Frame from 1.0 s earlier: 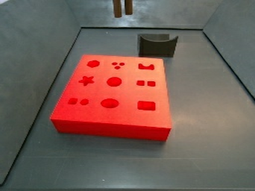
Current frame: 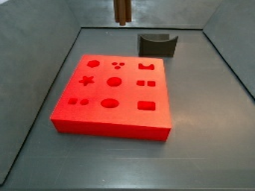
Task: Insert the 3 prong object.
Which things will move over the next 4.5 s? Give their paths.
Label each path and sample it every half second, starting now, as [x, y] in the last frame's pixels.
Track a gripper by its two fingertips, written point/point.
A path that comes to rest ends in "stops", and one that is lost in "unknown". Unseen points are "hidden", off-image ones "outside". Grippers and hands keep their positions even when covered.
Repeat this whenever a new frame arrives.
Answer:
brown three-prong peg: [122, 6] [121, 17] [119, 29] [119, 35] [119, 39] [119, 44] [120, 49] [120, 54] [120, 57] [118, 61]
robot gripper: outside outside [111, 28]/[129, 24] [112, 31]/[129, 28] [112, 36]/[130, 33] [113, 41]/[130, 38] [113, 46]/[130, 43] [114, 52]/[130, 49] [114, 56]/[130, 53] [112, 61]/[128, 57]

